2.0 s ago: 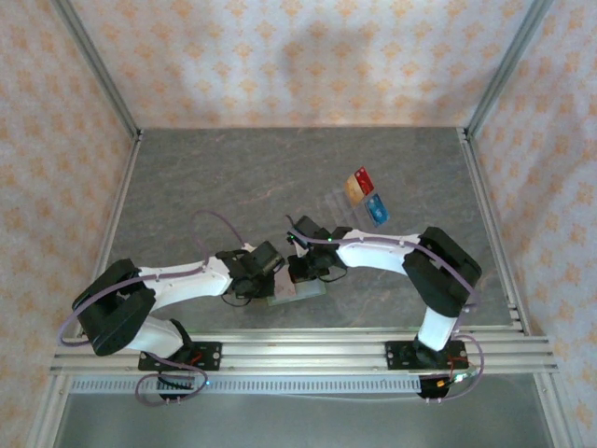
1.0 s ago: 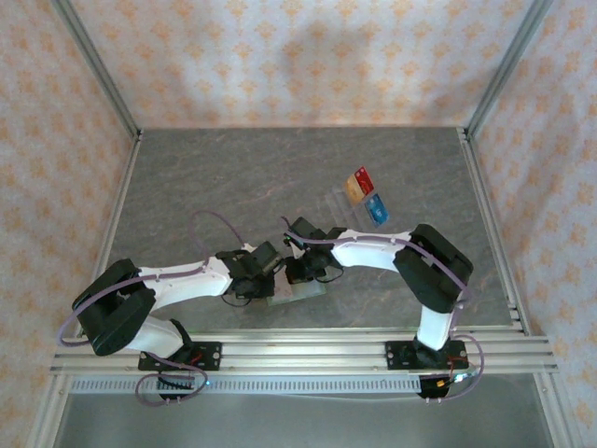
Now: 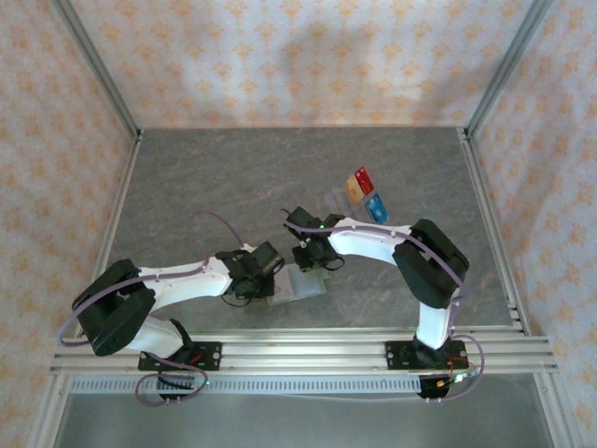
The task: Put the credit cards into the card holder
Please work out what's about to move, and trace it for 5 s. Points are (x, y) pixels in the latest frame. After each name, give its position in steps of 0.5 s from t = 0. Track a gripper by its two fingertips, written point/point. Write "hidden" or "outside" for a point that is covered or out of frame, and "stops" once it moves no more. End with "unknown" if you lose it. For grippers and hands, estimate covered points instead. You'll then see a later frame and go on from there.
robot's left gripper: (263, 290)/(263, 290) (263, 290)/(263, 290) (263, 290)/(263, 290) (263, 290)/(263, 290) (259, 289)/(265, 288) (244, 291)/(256, 290) (243, 294)/(255, 293) (243, 288)/(262, 287) (248, 289)/(268, 288) (257, 284)/(277, 284) (266, 277)/(285, 277)
robot's right gripper: (306, 265)/(311, 263) (306, 264)/(307, 264) (305, 266)/(305, 266) (297, 273)/(299, 272) (282, 273)/(288, 272) (267, 268)/(274, 268) (265, 278)/(273, 279) (276, 254)/(283, 254) (302, 262)/(307, 262) (324, 264)/(328, 265) (336, 216)/(351, 218)

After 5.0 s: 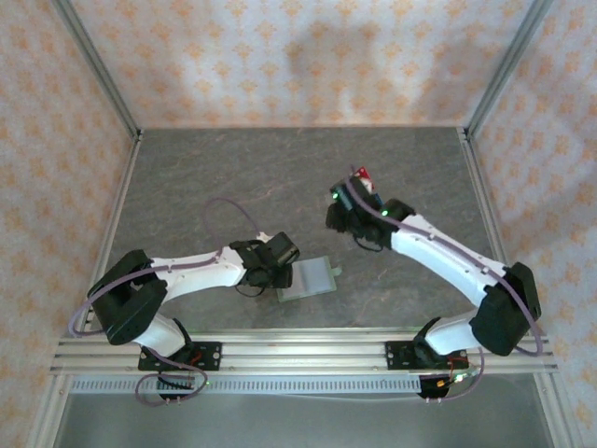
robot's right gripper: (335, 217)/(350, 219) (384, 199)/(398, 202) (375, 207)/(387, 209) (374, 208)/(383, 209) (371, 205)/(381, 206) (371, 201)/(380, 201) (378, 196)/(389, 197) (373, 202)/(383, 203) stops

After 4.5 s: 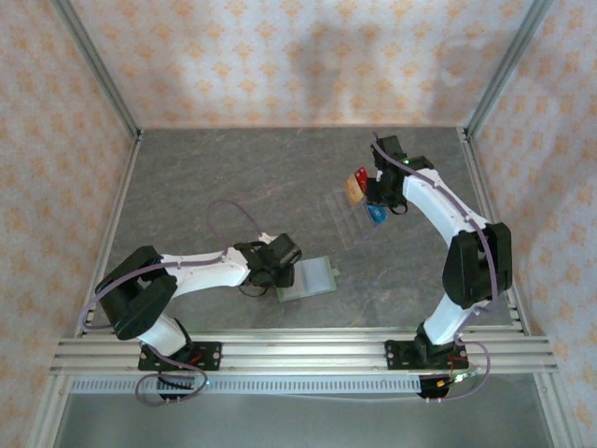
blue credit card: (375, 209) (373, 209) (372, 210) (370, 210) (370, 210) (370, 210) (370, 211) (370, 209) (364, 212) (330, 240) (319, 249)
robot's right gripper: (374, 200)/(383, 201) (374, 201)/(383, 202) (373, 202)/(380, 202) (373, 204)/(378, 204) (373, 204)/(376, 204) (373, 205)/(381, 205) (373, 207)/(376, 207) (374, 206)/(374, 206) (373, 200)/(373, 200) (334, 239)/(334, 239) (317, 246)/(317, 246)

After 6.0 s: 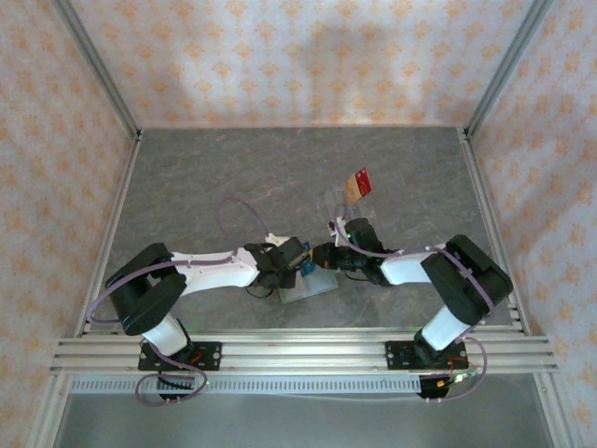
blue credit card: (307, 259) (305, 258) (303, 257) (302, 257) (303, 261) (304, 266) (306, 271) (307, 274) (306, 277) stops
robot's right gripper: (310, 256)/(310, 256) (308, 255)/(308, 255) (306, 252)/(306, 252) (303, 253)/(303, 253) (308, 256)/(308, 256) (311, 264)/(311, 264) (313, 268)/(313, 268) (314, 272)/(314, 272) (313, 273)/(313, 273) (309, 272)/(309, 272) (306, 273)/(306, 273)

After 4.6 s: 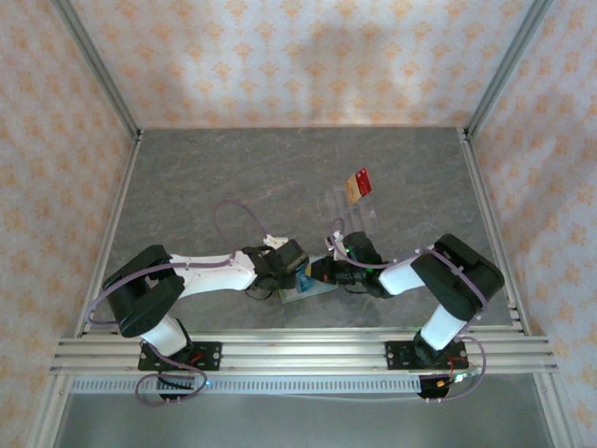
robot's left gripper: (275, 276)/(287, 277) (275, 277)/(287, 277) (274, 276)/(287, 277) (274, 277)/(279, 277) (276, 283)/(278, 283) stops
robot's right gripper: (308, 271)/(308, 271) (306, 272)/(306, 272) (305, 273)/(305, 273) (305, 273)/(306, 273) (306, 274)/(310, 274) (308, 275)/(308, 275) (303, 277)/(303, 277) (295, 279)/(304, 278) (306, 275)/(312, 275) stops

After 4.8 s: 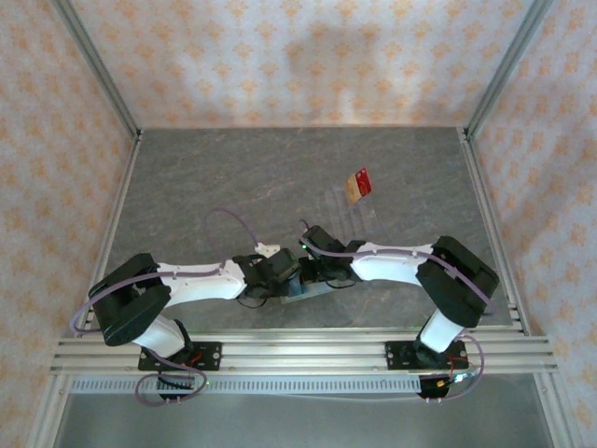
robot's right gripper: (304, 273)/(304, 273) (304, 273)/(304, 273) (301, 275)/(301, 275) (308, 258)/(313, 257) (316, 261)/(324, 259) (314, 264)/(322, 262) (316, 263)/(319, 263) (315, 265)/(315, 265) (295, 268)/(301, 268) (287, 270)/(296, 270) (277, 268)/(287, 270)

